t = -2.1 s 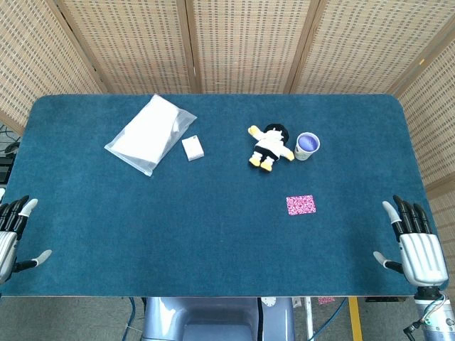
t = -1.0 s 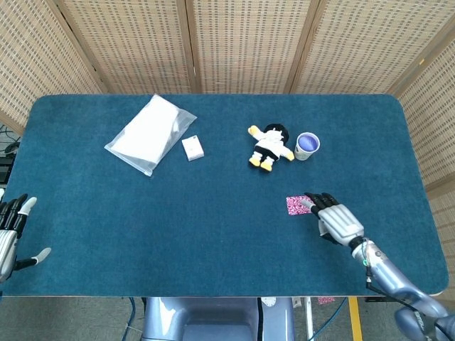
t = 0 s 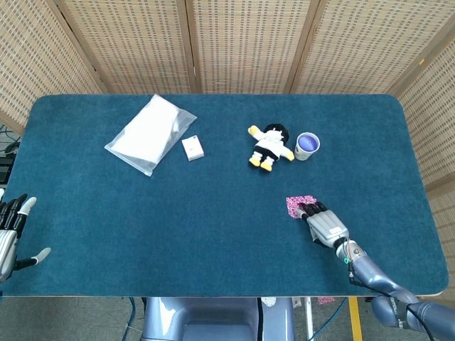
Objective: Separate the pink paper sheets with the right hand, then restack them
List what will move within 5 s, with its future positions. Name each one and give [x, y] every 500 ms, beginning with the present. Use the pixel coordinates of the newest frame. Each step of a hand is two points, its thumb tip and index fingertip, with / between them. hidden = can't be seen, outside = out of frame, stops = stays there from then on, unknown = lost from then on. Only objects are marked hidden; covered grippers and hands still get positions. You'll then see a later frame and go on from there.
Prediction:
pink patterned paper sheet: [302, 208] [302, 231] stops
pink patterned paper sheet: [302, 207] [304, 210] [304, 210] [304, 209] [314, 208] [337, 207] [347, 209] stops
pink patterned paper sheet: [301, 205] [301, 205] [301, 205] [301, 204] [305, 201] [317, 193] stops
right robot hand: [314, 236]/[296, 211] [316, 259]/[294, 235] [312, 260]/[287, 234] [306, 243]/[286, 217] [315, 235]/[298, 211] [336, 231]/[320, 207] [344, 230]/[328, 203] [337, 225]/[326, 195] [324, 216]/[323, 184] [310, 202]/[318, 178] [299, 201]/[308, 177]

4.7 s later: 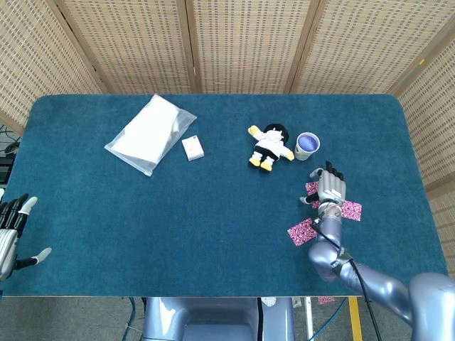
pink patterned paper sheet: [316, 194] [316, 194] [319, 193] [322, 192] [323, 191] [322, 191] [320, 191] [315, 192] [309, 197] [299, 213] [298, 236]
right robot hand: [301, 199]/[311, 176] [298, 202]/[306, 178] [308, 200]/[320, 178] [315, 198]/[327, 177] [316, 199]/[328, 179] [315, 199]/[327, 182] [314, 199]/[325, 183] [311, 200]/[320, 185] [306, 204]/[314, 192] [298, 220]/[303, 206] [300, 244]/[298, 228]

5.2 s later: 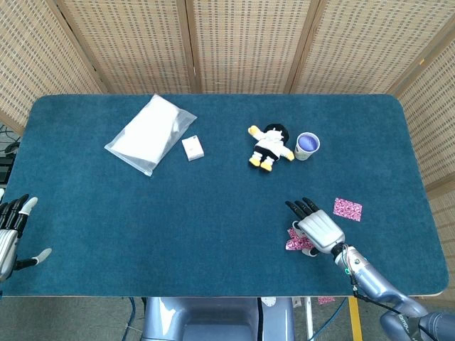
pink patterned paper sheet: [300, 243] [301, 233] [298, 231] [302, 228] stops
right robot hand: [303, 250]/[299, 234] [305, 239]/[297, 223] [301, 237]/[290, 220] [308, 236]/[295, 219] [311, 235]/[296, 218] [313, 235]/[297, 217] [320, 229]/[307, 207] [329, 220]/[324, 195] [333, 220]/[338, 196] [339, 217]/[345, 196] [337, 221]/[343, 198]

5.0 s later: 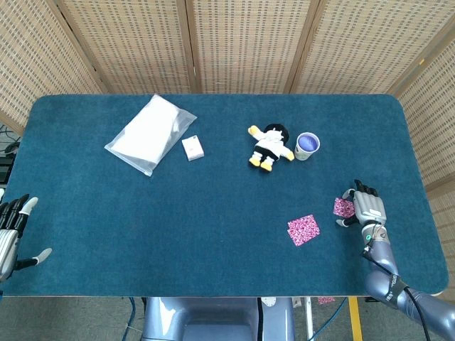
pink patterned paper sheet: [348, 210] [348, 210] [347, 209] [347, 209] [348, 209] [348, 209] [345, 208] [324, 213] [301, 222] [294, 227] [298, 228]
right robot hand: [337, 221]/[343, 198] [338, 220]/[346, 198] [340, 217]/[346, 199] [340, 217]/[346, 199] [341, 217]/[347, 200] [341, 217]/[348, 200] [338, 216]/[344, 199] [320, 222]/[322, 202] [301, 231]/[297, 212] [296, 236]/[289, 217] [300, 238]/[294, 219]

